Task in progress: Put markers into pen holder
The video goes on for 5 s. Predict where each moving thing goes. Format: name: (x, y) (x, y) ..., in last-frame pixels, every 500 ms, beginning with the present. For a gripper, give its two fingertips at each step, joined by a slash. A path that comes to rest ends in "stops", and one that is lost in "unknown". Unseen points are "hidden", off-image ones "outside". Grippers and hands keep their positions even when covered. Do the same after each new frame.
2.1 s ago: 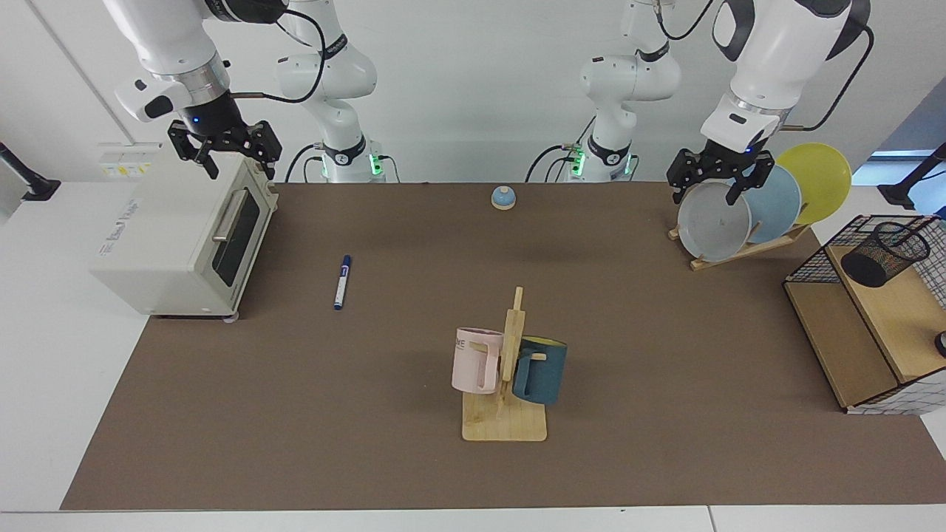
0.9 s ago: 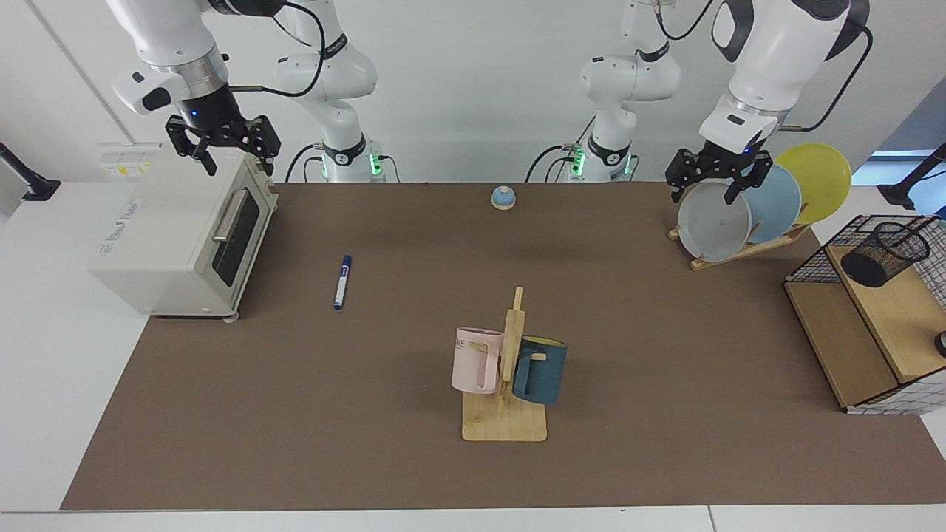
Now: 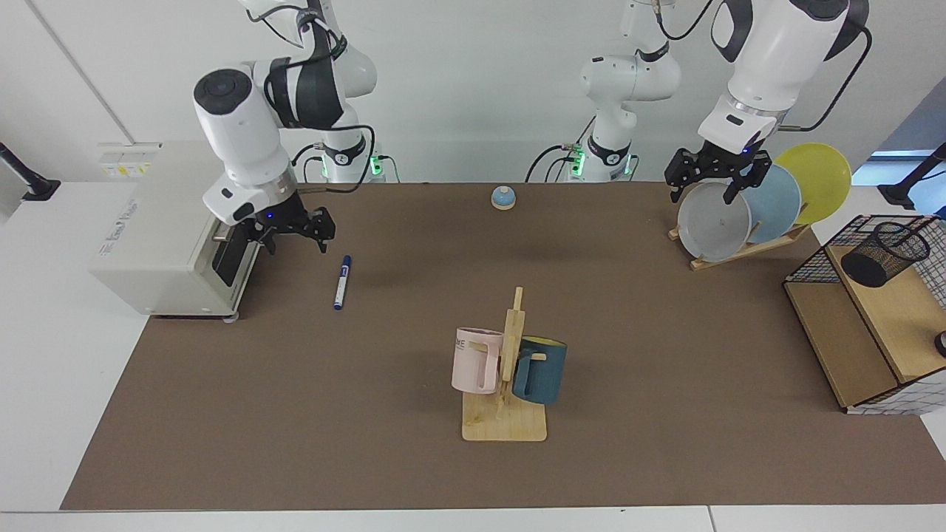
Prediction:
blue-capped white marker: (343, 282) (343, 282) (343, 282) (343, 282) (343, 282) (343, 282) (342, 283) (352, 284) (384, 276) (419, 262) (482, 236)
robot's left gripper: (675, 199)/(724, 200) (675, 199)/(724, 200) (675, 199)/(724, 200) (666, 197)/(715, 200) (643, 193)/(693, 207) (610, 191)/(652, 215) (589, 195)/(622, 225) (565, 195)/(587, 228) (555, 192)/(568, 227) (544, 189)/(561, 225) (534, 187)/(554, 222)
robot's right gripper: (277, 255)/(324, 253) (306, 287)/(347, 286) (318, 285)/(356, 286) (323, 286)/(361, 287) (321, 291)/(357, 293) (327, 295)/(353, 296) (335, 299)/(342, 299) (336, 298)/(342, 300) (376, 289)/(381, 293) (399, 273)/(402, 278) (461, 247)/(465, 253)

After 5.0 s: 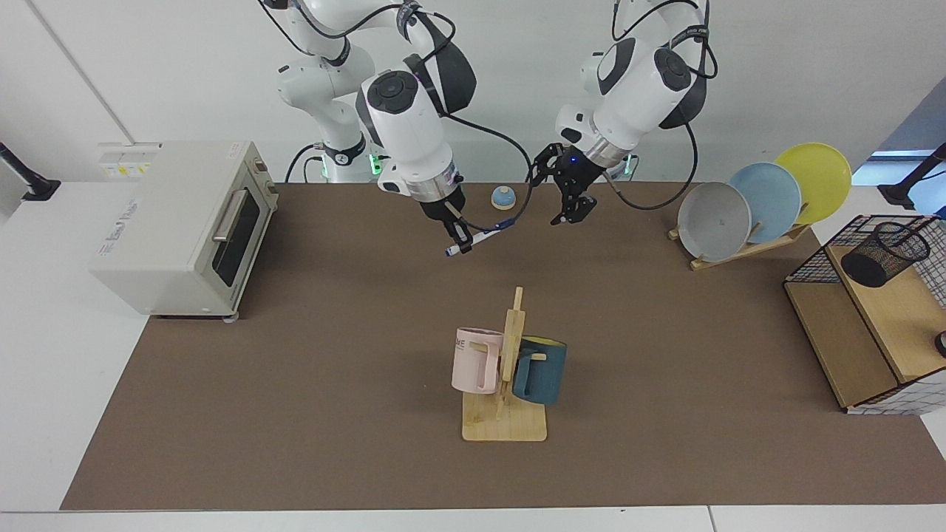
blue-capped white marker: (482, 236) (493, 231) (513, 219) (513, 219) (513, 218) (513, 216) (513, 214) (566, 211) (651, 209) (779, 187) (872, 184)
robot's left gripper: (534, 187)/(554, 222) (524, 183)/(545, 218) (519, 187)/(541, 221) (521, 197)/(534, 218) (523, 198)/(534, 215) (529, 204)/(533, 210) (528, 202)/(532, 208) (561, 198)/(566, 204) (664, 189)/(670, 194) (800, 161)/(808, 166) (903, 149)/(912, 154)
robot's right gripper: (461, 247)/(465, 253) (485, 234)/(488, 239) (495, 227)/(499, 232) (495, 227)/(499, 232) (495, 227)/(498, 232) (495, 225)/(499, 230) (489, 221)/(499, 236) (480, 210)/(498, 239) (405, 226)/(430, 251) (312, 225)/(349, 241) (229, 184)/(279, 186)

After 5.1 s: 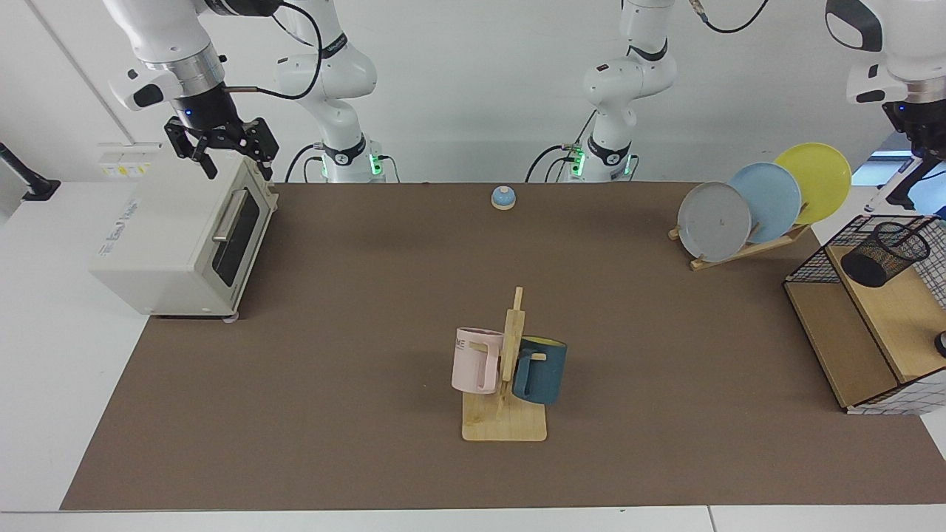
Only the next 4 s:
blue-capped white marker: (891, 185) (927, 198) (930, 219) (927, 236) (921, 240) (914, 242) stops
robot's left gripper: (918, 150)/(927, 155) outside outside outside outside (936, 196)/outside (805, 218)/(848, 249) (709, 228)/(758, 246) (683, 230)/(735, 233)
robot's right gripper: (220, 178)/(271, 180) (213, 178)/(265, 179) (221, 187)/(274, 188) (221, 193)/(274, 194) (221, 193)/(274, 194) (221, 193)/(274, 194) (222, 193)/(274, 194) (232, 192)/(283, 191) (232, 192)/(284, 191)

